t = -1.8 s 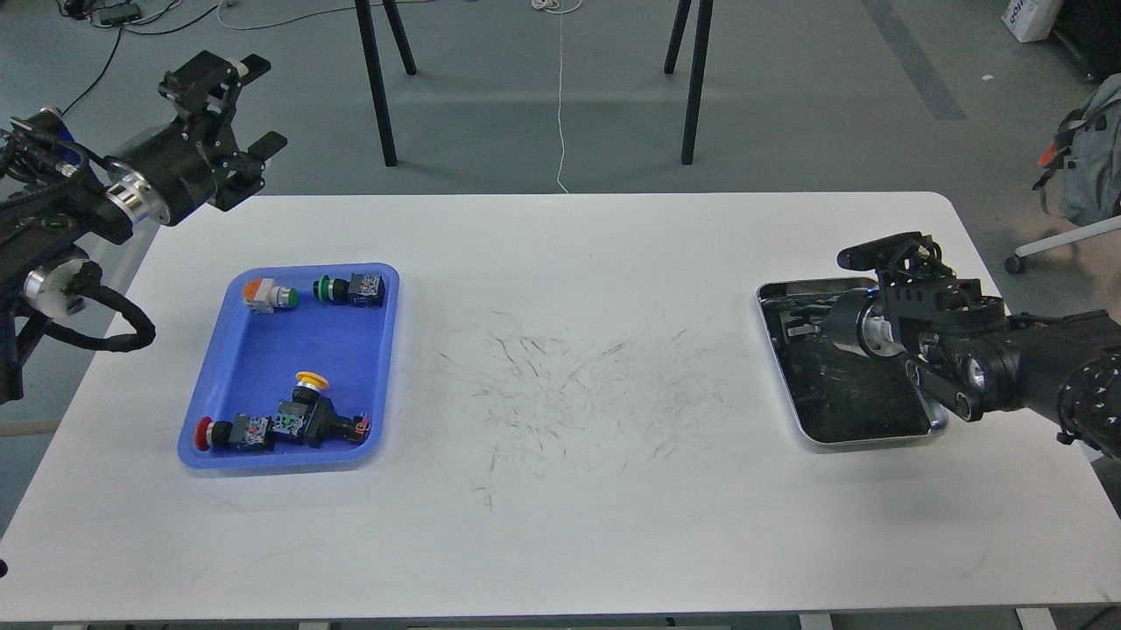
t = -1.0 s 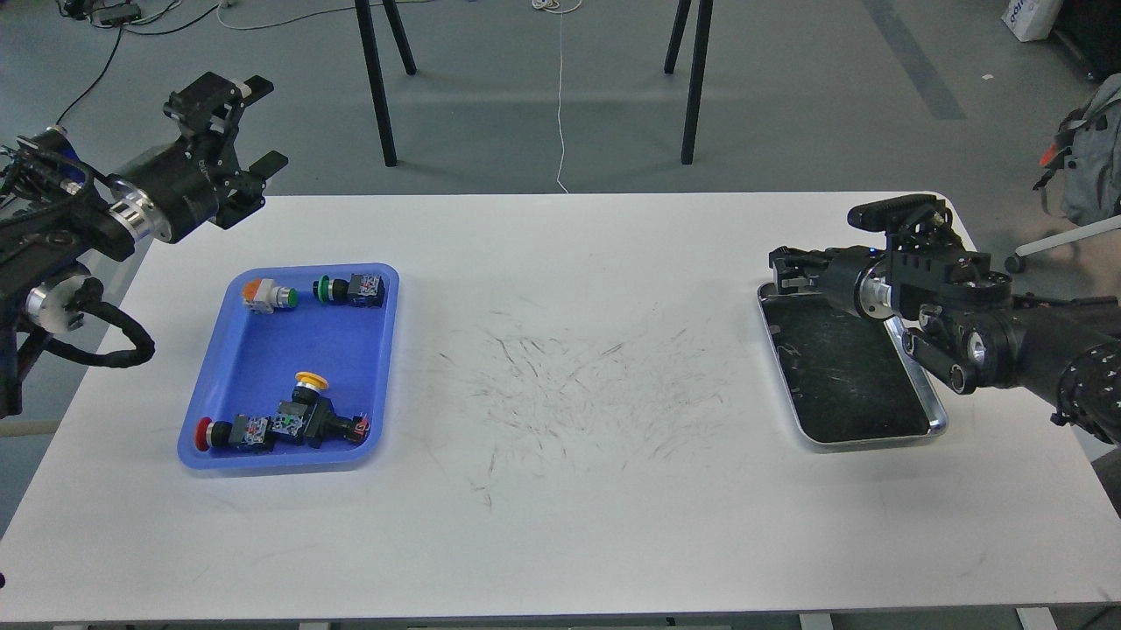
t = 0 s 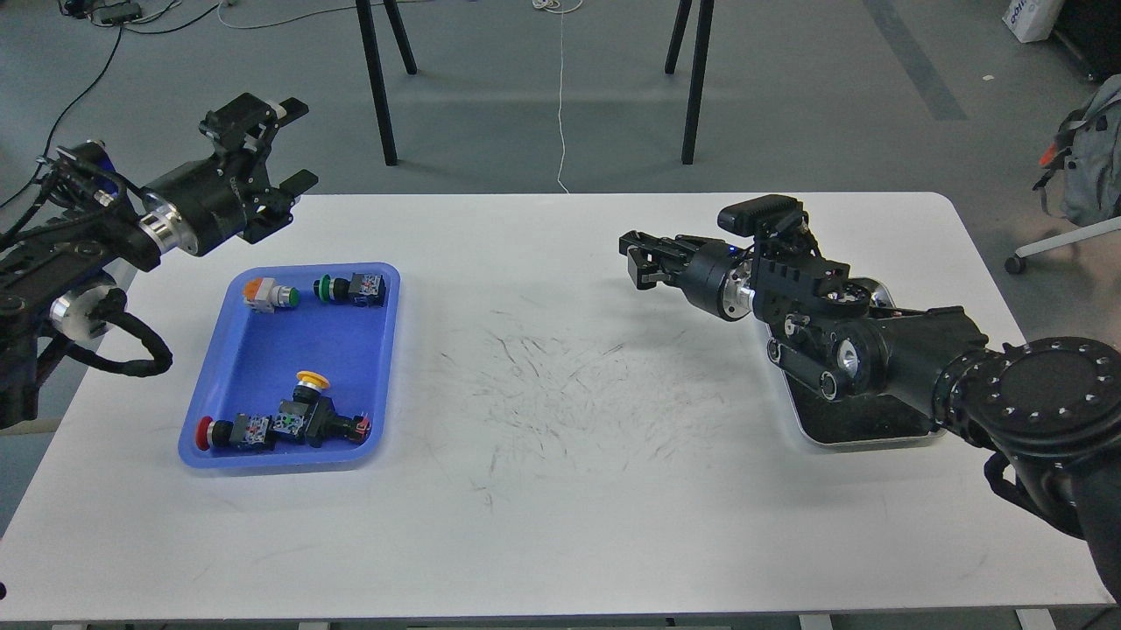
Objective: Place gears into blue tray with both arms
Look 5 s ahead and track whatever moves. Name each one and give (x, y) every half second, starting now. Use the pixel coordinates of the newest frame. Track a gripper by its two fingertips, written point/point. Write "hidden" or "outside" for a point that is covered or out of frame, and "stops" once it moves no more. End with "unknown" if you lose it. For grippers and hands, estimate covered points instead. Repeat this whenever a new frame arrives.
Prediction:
small black gear: (629, 247) (592, 268) (550, 310) (528, 366) (525, 387) (521, 409) (510, 420) (485, 411) stops
robot's left gripper: (300, 103)/(309, 168) (332, 84)/(341, 151) (333, 81)/(342, 148) (323, 83)/(334, 151) (322, 83)/(333, 151) (312, 80)/(324, 149) (310, 80)/(323, 149) (309, 79)/(322, 148) (314, 91)/(325, 158) (349, 123)/(352, 187) (424, 176)/(409, 226)
robot's right gripper: (628, 247)/(629, 247) (593, 269)/(594, 269) (554, 327)/(555, 326) (526, 368)/(527, 367) (527, 386)/(528, 384) (518, 421)/(520, 418) (513, 430)/(529, 410) (508, 429)/(529, 405) (518, 350)/(548, 329) (618, 214)/(648, 223) (731, 139)/(754, 169)

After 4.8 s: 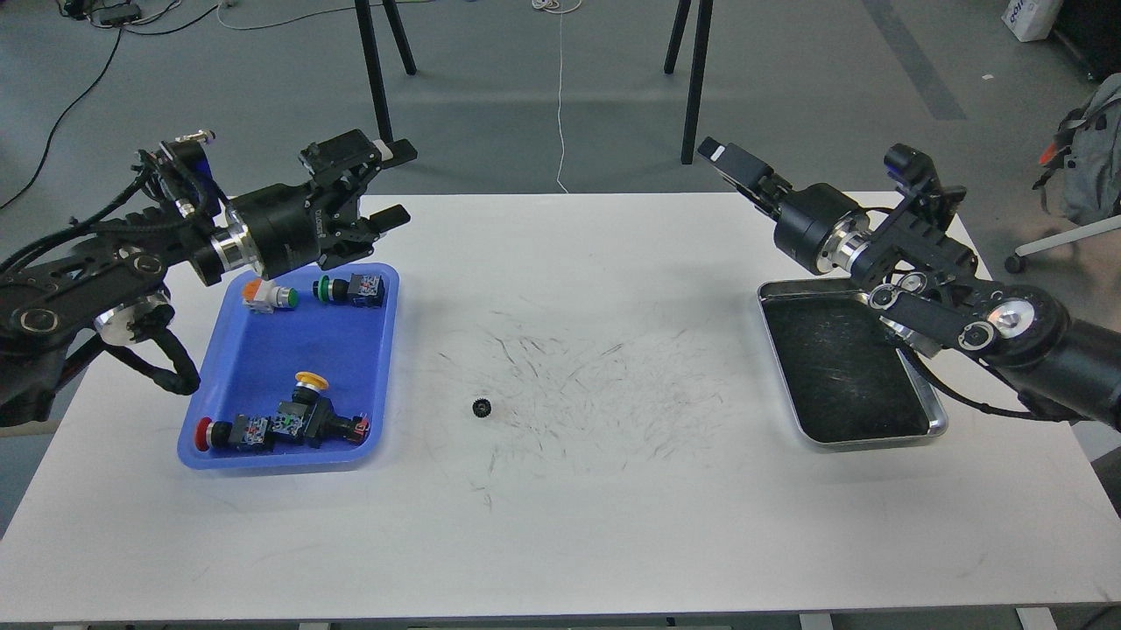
robot's left gripper: (404, 149)/(398, 207) (477, 256)/(443, 277) (505, 376)/(465, 350) (492, 398)/(452, 362) (499, 423)/(464, 377) (477, 425)/(444, 385) (495, 421)/(471, 372) (497, 431)/(480, 385) (480, 433)/(470, 400) (478, 427)/(467, 393) (477, 426)/(466, 391)
robot's right gripper: (698, 150)/(723, 175) (792, 116)/(806, 156) (856, 107)/(856, 159) (894, 126)/(890, 183) (922, 124)/(903, 183) (914, 137)/(897, 195) (909, 146)/(894, 203) (906, 149)/(893, 206) (904, 154)/(891, 210) (901, 159)/(890, 215) (889, 174)/(881, 229)

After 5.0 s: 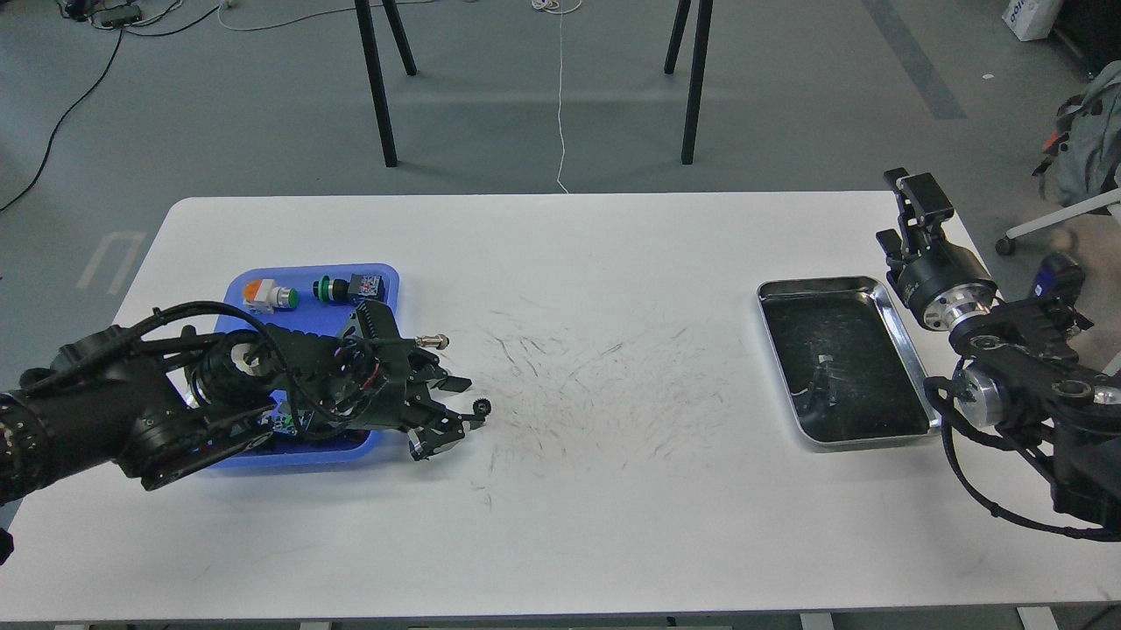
small black gear: (482, 408) (482, 408) (482, 408) (482, 408) (482, 408) (482, 408) (484, 408) (449, 387) (380, 347) (312, 307) (307, 325)
robot's left gripper: (478, 425)/(466, 391) (479, 429)/(466, 388) (497, 429)/(482, 387) (501, 430)/(485, 389) (493, 426)/(482, 397) (493, 417)/(486, 399) (496, 417)/(492, 407) (479, 398)/(475, 388) (395, 316)/(389, 306) (317, 301)/(309, 292) (312, 325)/(301, 315)
robot's right gripper: (889, 174)/(881, 229) (889, 165)/(879, 221) (880, 173)/(872, 228) (881, 172)/(873, 227) (881, 173)/(872, 228) (881, 176)/(873, 231) (880, 178)/(873, 233) (871, 180)/(865, 234) stops

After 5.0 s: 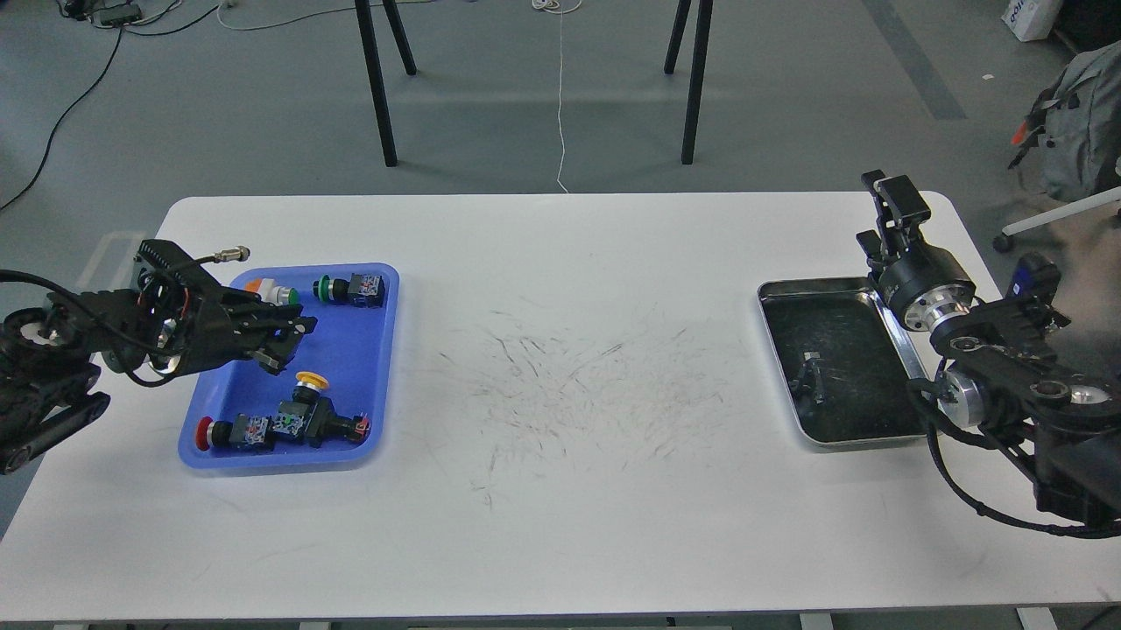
robot's left gripper: (312, 325)/(301, 315) (312, 335)/(298, 322) (314, 333)/(294, 316) (312, 273)/(279, 263) (305, 168)/(267, 177) (307, 100)/(276, 129) (306, 57)/(290, 111) (309, 51)/(317, 120) (309, 37)/(327, 110) (305, 45)/(330, 118) (277, 58)/(316, 128)
robot's right gripper: (866, 176)/(860, 230) (865, 177)/(859, 231) (863, 178)/(858, 232) (861, 168)/(855, 223) (859, 148)/(852, 205) (862, 123)/(848, 183) (852, 106)/(831, 168) (838, 126)/(815, 187) (853, 141)/(816, 205) (863, 134)/(820, 198) (867, 132)/(823, 195)

